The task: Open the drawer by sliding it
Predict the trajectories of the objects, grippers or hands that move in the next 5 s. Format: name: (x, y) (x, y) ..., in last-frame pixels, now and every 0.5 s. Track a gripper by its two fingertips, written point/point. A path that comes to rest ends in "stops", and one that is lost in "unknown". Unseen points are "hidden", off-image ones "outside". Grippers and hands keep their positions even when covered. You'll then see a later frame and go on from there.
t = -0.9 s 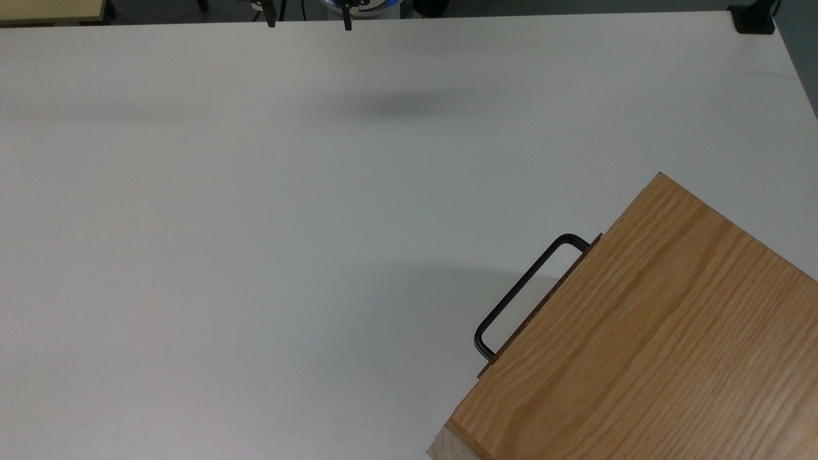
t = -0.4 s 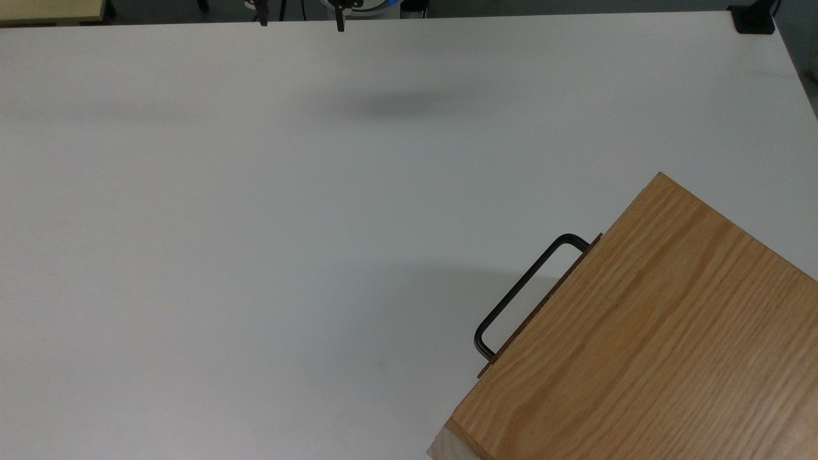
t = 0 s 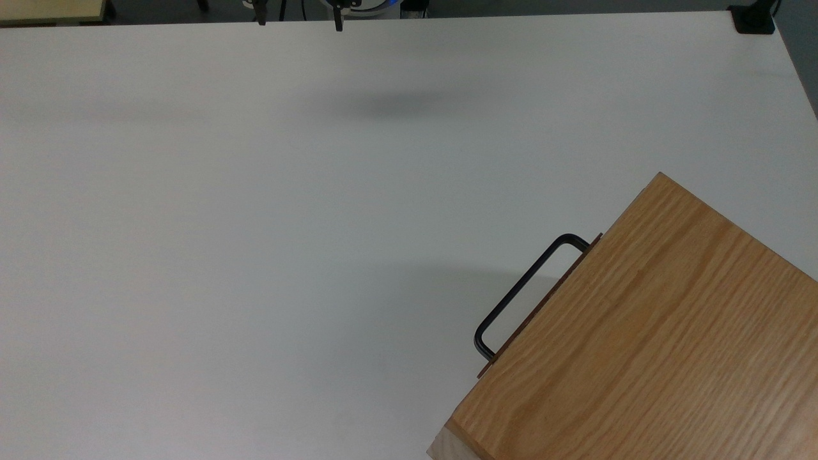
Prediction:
wooden drawer with black handle: (649, 397) (649, 397) (649, 397) (649, 397) (649, 397) (649, 397) (649, 397) (645, 394) (575, 335) (501, 274) (458, 238)
gripper: (267, 21)/(337, 26) (296, 51)/(362, 64) (360, 163)/(418, 182) (402, 198)/(453, 215) (454, 245)/(509, 263) (499, 271)/(547, 284) (520, 286)/(535, 290) (523, 286)/(533, 289) (461, 236)/(471, 239) (381, 164)/(390, 166) (355, 131)/(364, 134)

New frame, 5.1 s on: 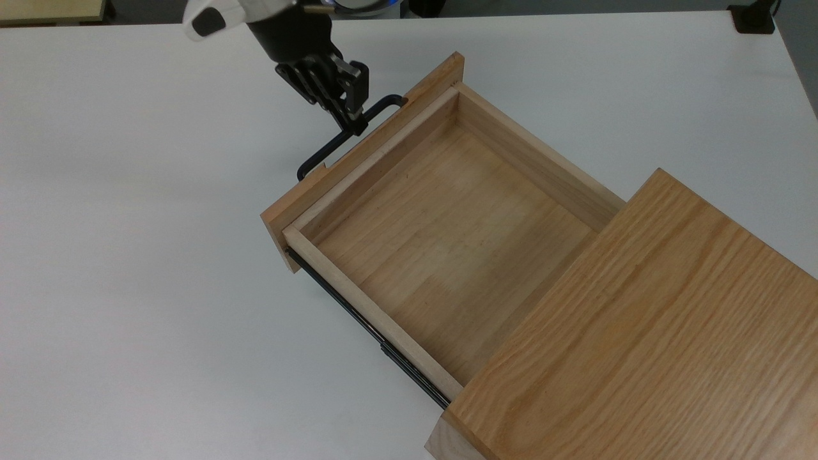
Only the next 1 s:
gripper: (350, 126)/(360, 129) (278, 69)/(326, 82) (239, 21)/(307, 33)

